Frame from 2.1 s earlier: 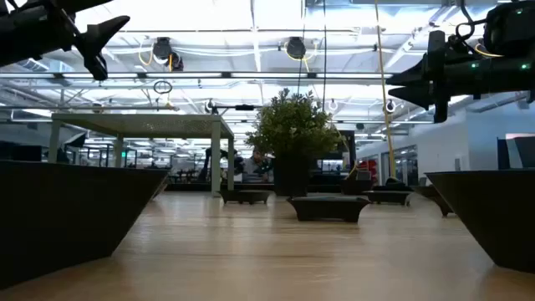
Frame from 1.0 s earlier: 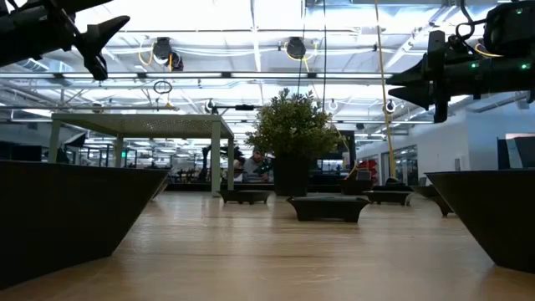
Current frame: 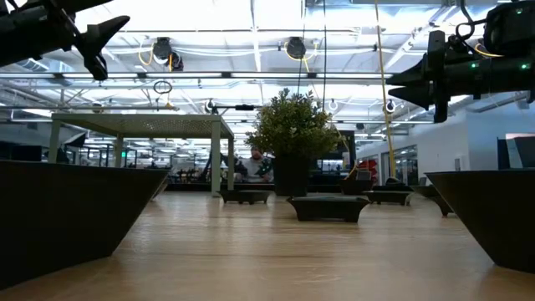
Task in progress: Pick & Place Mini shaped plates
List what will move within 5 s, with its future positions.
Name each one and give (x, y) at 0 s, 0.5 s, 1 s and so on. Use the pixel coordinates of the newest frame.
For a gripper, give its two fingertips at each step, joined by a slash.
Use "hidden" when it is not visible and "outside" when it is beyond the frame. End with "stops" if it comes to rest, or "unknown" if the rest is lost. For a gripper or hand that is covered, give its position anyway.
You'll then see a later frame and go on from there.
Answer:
robot's left gripper: (128, 13)/outside (128, 13)/outside (128, 13)/outside (128, 13)/outside (128, 13)/outside (128, 13)/outside (127, 10)/outside (135, 24)/(126, 4) (152, 57)/(144, 40) (155, 109)/(138, 107) (132, 180)/(115, 187)
robot's right gripper: (384, 70)/(387, 78) (384, 70)/(387, 78) (384, 70)/(387, 78) (384, 70)/(387, 78) (385, 68)/(386, 79) (385, 69)/(386, 80) (385, 69)/(386, 80) (385, 69)/(387, 80) (385, 81)/(387, 91) (385, 88)/(389, 98) (385, 88)/(389, 99)

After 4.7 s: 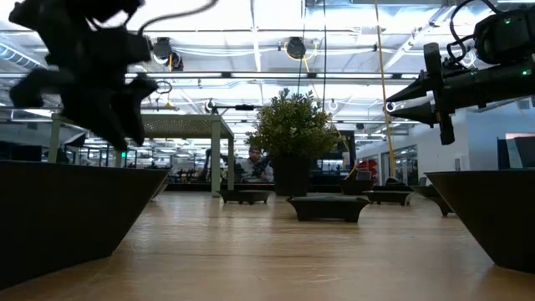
round black mini plate: (129, 187) (129, 187) (131, 187) (167, 135) (218, 43) (164, 85) (128, 109) (115, 114) stops
robot's left gripper: (143, 150)/(128, 155) (128, 192)/(111, 200) (121, 200)/(119, 201) (161, 140)/(160, 140) (222, 33)/(222, 33) (168, 89)/(168, 89) (134, 113)/(135, 113) (130, 114)/(132, 116) (146, 98)/(151, 102) (166, 72)/(171, 59) (53, 139)/(64, 132)

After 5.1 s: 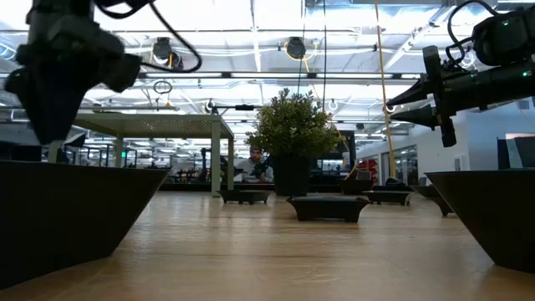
angular black mini plate: hidden hidden hidden (132, 88) (177, 66) (171, 95) (165, 106) (165, 111) stops
robot's left gripper: (38, 150)/(51, 145) (15, 201)/(21, 207) (38, 181)/(38, 181) (155, 74)/(155, 73) (204, 56)/(204, 56) (180, 103)/(181, 103) (173, 115)/(173, 115) (171, 113)/(172, 116) (181, 97)/(182, 102) (218, 48)/(226, 39) (134, 56)/(139, 43)

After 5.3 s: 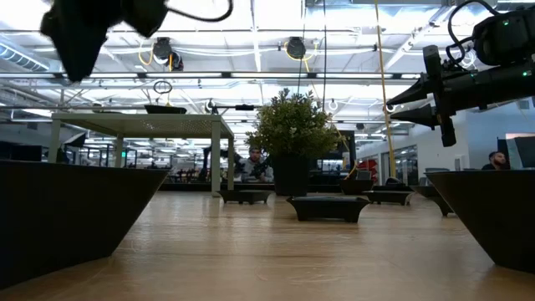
black footed mini plate: (245, 196) (245, 196) (245, 196) (244, 196) (243, 196) (250, 190) (234, 145) (218, 100) (215, 106) (212, 112) hidden
robot's left gripper: (74, 92)/(82, 86) (189, 130)/(190, 129) (246, 163)/(246, 168) (249, 194)/(249, 199) (246, 192)/(249, 197) (266, 175)/(266, 175) (274, 50)/(275, 50) (227, 96)/(228, 96) (218, 109)/(218, 109) (218, 112)/(219, 112) (218, 111)/(222, 111)

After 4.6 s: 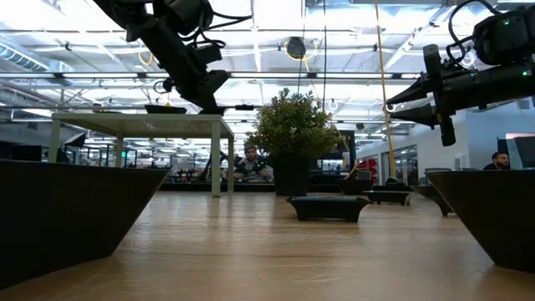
black footed mini plate: hidden hidden hidden hidden hidden hidden hidden hidden hidden (115, 209) (154, 204)
robot's left gripper: (218, 112)/(219, 112) (220, 106)/(226, 106) (244, 57)/(251, 52) (252, 29)/(259, 13) (287, 11)/outside (297, 36)/(313, 10) (213, 34)/outside (97, 161)/(113, 149) (82, 184)/(93, 180) (100, 212)/(111, 214) (154, 187)/(155, 187)

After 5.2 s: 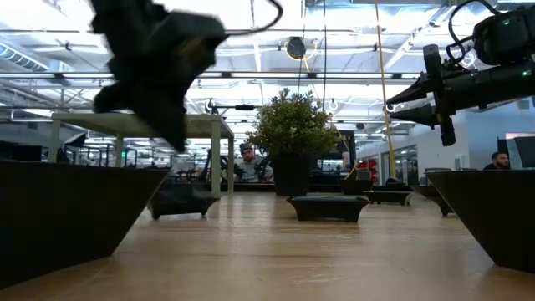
black footed mini plate: (180, 201) (178, 205) (178, 205) (178, 205) (155, 206) (144, 207) (144, 207) (144, 207) (171, 191) (196, 134) (222, 77)
robot's left gripper: (191, 144)/(191, 144) (211, 88)/(214, 85) (169, 131)/(155, 128) (168, 185)/(141, 193) (152, 186)/(122, 193) (136, 184)/(103, 192) (112, 165)/(74, 170) (125, 211)/(99, 219) (148, 179)/(148, 179) (248, 35)/(248, 35) (242, 36)/(243, 36)

